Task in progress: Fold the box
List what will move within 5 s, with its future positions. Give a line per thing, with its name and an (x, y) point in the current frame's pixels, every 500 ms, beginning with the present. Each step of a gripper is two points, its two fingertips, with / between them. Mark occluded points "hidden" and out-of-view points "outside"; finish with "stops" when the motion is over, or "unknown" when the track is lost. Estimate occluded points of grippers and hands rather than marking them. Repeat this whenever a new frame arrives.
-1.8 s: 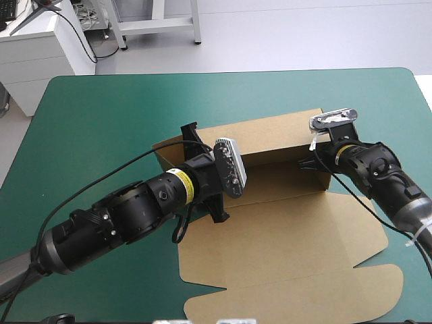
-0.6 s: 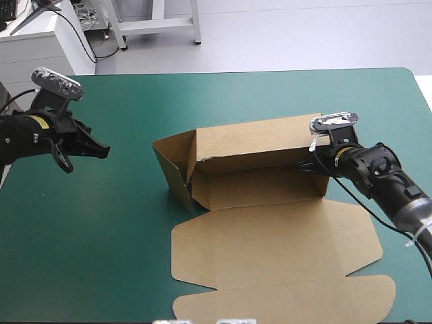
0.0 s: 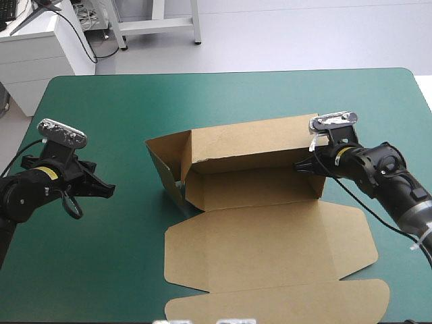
brown cardboard box: (266, 225) (257, 227) (258, 224) (254, 220) (249, 216) (246, 214) (246, 214) (255, 211) (275, 179) (291, 167) (302, 165)
left gripper: (103, 182)/(109, 190) (103, 183)/(109, 191) (105, 182)/(111, 190) (106, 183)/(111, 191) (106, 185)/(111, 193) (106, 186)/(111, 194) (106, 186)/(111, 194) (108, 185)/(114, 193) (109, 185)/(114, 193) (113, 187)/(119, 194) (122, 185)/(127, 191)
right gripper: (306, 159)/(311, 157) (299, 163)/(304, 161) (291, 147)/(296, 145) (292, 131)/(295, 123) (299, 116)/(298, 97) (294, 113)/(297, 95) (280, 138)/(303, 129) (286, 137)/(295, 134) (312, 97)/(317, 95) (337, 86)/(342, 82) (355, 85)/(359, 81)

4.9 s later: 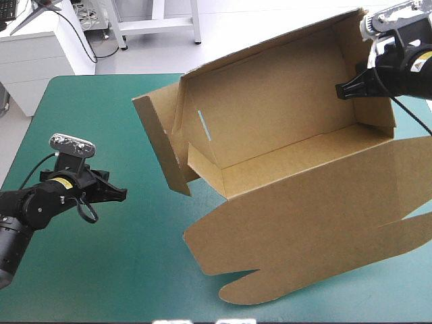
brown cardboard box: (302, 163) (300, 172) (298, 182) (290, 182) (277, 177) (264, 172) (252, 168) (242, 165) (233, 190) (228, 223) (228, 228)
left gripper: (118, 188)/(124, 195) (135, 172)/(138, 177) (152, 155)/(153, 158) (161, 143)/(162, 146) (165, 134)/(166, 137) (171, 126)/(172, 130) (182, 120)/(183, 125) (184, 114)/(185, 119) (171, 132)/(175, 136) (160, 160)/(166, 162) (164, 171)/(171, 173)
right gripper: (356, 83)/(360, 79) (350, 92)/(355, 88) (344, 100)/(349, 96) (332, 101)/(336, 97) (315, 95)/(320, 92) (298, 90)/(303, 87) (288, 87)/(292, 84) (288, 89)/(292, 87) (283, 115)/(288, 113) (277, 147)/(283, 145) (276, 158)/(282, 156)

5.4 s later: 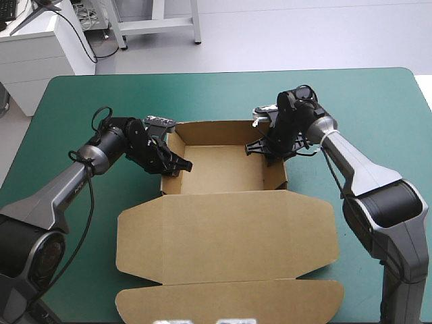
brown cardboard box: (227, 230) (227, 230) (227, 230) (226, 230) (226, 230) (225, 229) (225, 230) (225, 230) (227, 231) (245, 233) (299, 208)
left gripper: (166, 173)/(175, 175) (157, 167)/(183, 172) (146, 149)/(170, 148) (139, 178)/(156, 178) (134, 218)/(144, 222) (130, 252)/(133, 259) (128, 252)/(132, 259) (128, 252)/(132, 259) (128, 252)/(132, 259) (127, 253)/(131, 260) (122, 261)/(125, 267)
right gripper: (269, 163)/(283, 159) (260, 158)/(290, 151) (267, 139)/(293, 129) (269, 143)/(289, 135) (270, 154)/(284, 148) (270, 162)/(279, 159) (269, 160)/(281, 155) (262, 148)/(287, 140) (266, 156)/(281, 152) (278, 151)/(284, 148) (333, 122)/(338, 120)

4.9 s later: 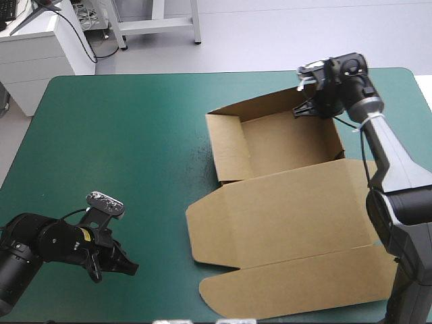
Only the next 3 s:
brown cardboard box: (292, 211) (349, 191) (365, 190) (368, 190) stops
left gripper: (122, 261)/(126, 267) (120, 264)/(124, 270) (122, 264)/(125, 271) (126, 257)/(129, 264) (130, 250)/(133, 258) (130, 250)/(133, 257) (120, 262)/(124, 270)
right gripper: (321, 122)/(326, 119) (410, 123)/(416, 122) outside outside (409, 85)/(431, 89) (340, 111)/(352, 107) (321, 205)/(327, 191)

